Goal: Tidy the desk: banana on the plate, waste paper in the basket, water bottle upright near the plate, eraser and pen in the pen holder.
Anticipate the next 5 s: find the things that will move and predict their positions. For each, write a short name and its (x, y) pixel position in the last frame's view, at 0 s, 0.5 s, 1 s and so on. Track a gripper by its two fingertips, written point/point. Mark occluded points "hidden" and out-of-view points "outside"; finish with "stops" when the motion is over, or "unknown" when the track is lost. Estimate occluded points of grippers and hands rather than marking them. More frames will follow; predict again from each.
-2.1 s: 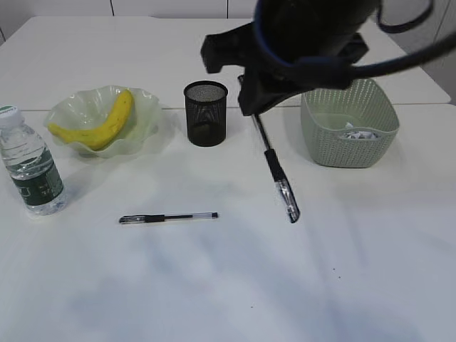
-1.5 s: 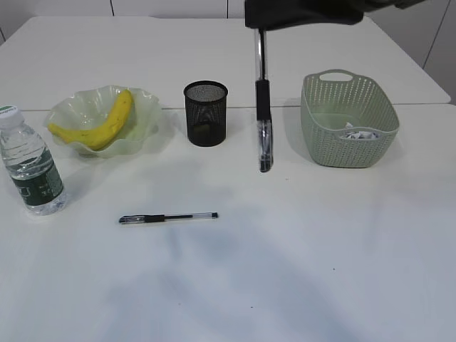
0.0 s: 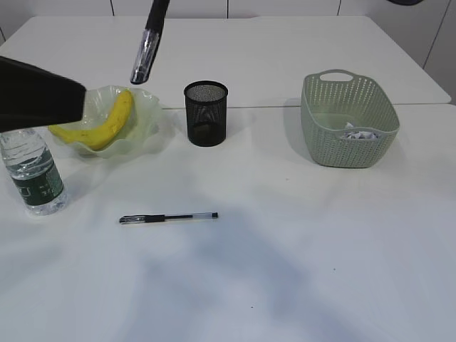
robot's left gripper: (57, 88)/(81, 99) (124, 82)/(157, 95) (125, 57)/(161, 65) (156, 77)/(194, 90) (173, 56)/(212, 65) (187, 74)/(213, 80) (197, 78)/(203, 79) (194, 67)/(197, 67) (193, 65)/(196, 66) stops

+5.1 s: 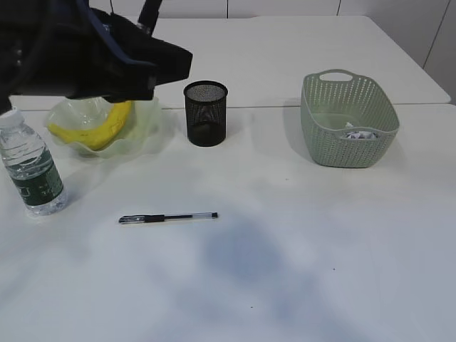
black and clear gel pen: (160, 0) (168, 36) (176, 73) (180, 107) (168, 133) (157, 155) (154, 161) (150, 167) (153, 170) (156, 172) (158, 175)
robot's left gripper: (189, 63)/(192, 64) (188, 60)/(191, 61) (196, 132)/(198, 134) (173, 196)/(174, 199) (146, 214)/(147, 218) (132, 225)/(133, 229) (128, 229)/(129, 233) (128, 229)/(129, 233) (126, 234)/(126, 238) (129, 250)/(130, 254) (129, 239)/(130, 243)
robot's right gripper: outside outside (317, 29)/(347, 20) (312, 72)/(320, 37) (282, 109)/(267, 56) (198, 200)/(176, 153) (169, 181)/(154, 139) (157, 182)/(145, 141) (194, 155)/(186, 117) (192, 183)/(183, 144) (181, 207)/(173, 169)

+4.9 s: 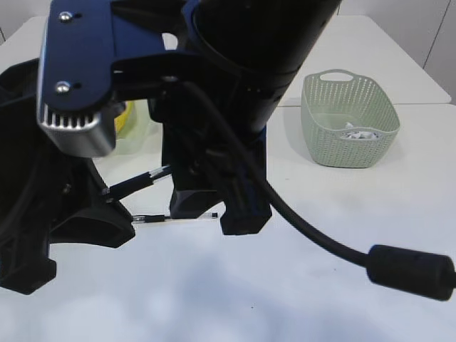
black and clear gel pen: (158, 174) (156, 178) (155, 179) (154, 181) (153, 183) (155, 182) (153, 180) (155, 179) (159, 172) (183, 143) (228, 94)
robot's left gripper: (132, 236)/(132, 240) (128, 240)/(128, 244) (126, 242)/(127, 246) (125, 243)/(126, 247) (124, 244)/(124, 248) (125, 242)/(125, 246) (125, 233)/(127, 254) (123, 229)/(125, 254) (120, 224)/(123, 249) (110, 219)/(113, 242) (108, 218)/(113, 241)
robot's right gripper: (180, 207)/(172, 169) (180, 203)/(171, 165) (184, 191)/(177, 164) (182, 183)/(179, 170) (181, 181)/(180, 175) (181, 181)/(180, 175) (181, 180)/(179, 174) (182, 179)/(180, 173) (185, 172)/(183, 166) (196, 160)/(194, 155) (260, 111)/(259, 106)

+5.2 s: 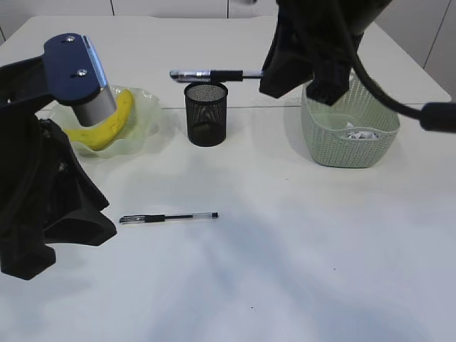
black and clear gel pen: (247, 74) (246, 39) (230, 41) (224, 53) (215, 31) (204, 34) (195, 47) (192, 54) (194, 56) (195, 56) (198, 77)
robot's left gripper: (108, 218)/(113, 241) (108, 219)/(113, 241) (108, 219)/(113, 241) (108, 219)/(113, 241) (108, 219)/(113, 241) (108, 219)/(113, 241) (113, 222)/(119, 244) (116, 223)/(122, 245) (120, 217)/(126, 238) stops
robot's right gripper: (269, 82)/(270, 78) (254, 59)/(256, 56) (235, 50)/(236, 48) (224, 73)/(226, 72) (216, 45)/(218, 43) (199, 44)/(201, 43) (191, 55)/(193, 53) (192, 69)/(194, 67) stops

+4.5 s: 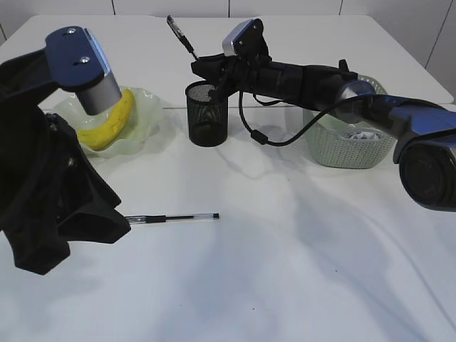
black and clear gel pen: (195, 56) (198, 76) (201, 97) (202, 102) stops
robot's left gripper: (120, 217)/(127, 238) (120, 216)/(127, 238) (121, 215)/(128, 236) (121, 215)/(128, 236) (121, 215)/(128, 236) (119, 218)/(127, 238) (102, 206)/(116, 221) outside/(11, 130) outside outside outside
robot's right gripper: (194, 69)/(196, 67) (194, 69)/(196, 67) (194, 72)/(201, 64) (193, 73)/(204, 63) (210, 29)/(222, 22) (242, 10)/(257, 10) (266, 24)/(283, 27) (219, 6)/(240, 5) (152, 100)/(171, 95) (125, 154)/(138, 142) (136, 194)/(138, 178)

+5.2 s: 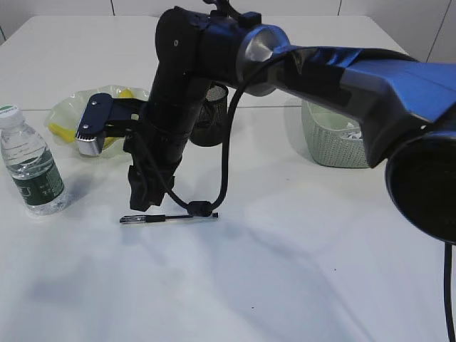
black and clear gel pen: (168, 217) (167, 218) (167, 218) (169, 218) (170, 218) (170, 218) (170, 218) (170, 218) (170, 219) (172, 220) (161, 196)
robot's right gripper: (136, 206)/(137, 193) (143, 224)/(146, 207) (139, 234)/(145, 217) (150, 231)/(156, 215) (146, 223)/(152, 206) (146, 223)/(152, 206) (146, 224)/(152, 207) (146, 231)/(153, 213) (151, 230)/(155, 219) (157, 224)/(158, 222) (142, 189)/(143, 187)

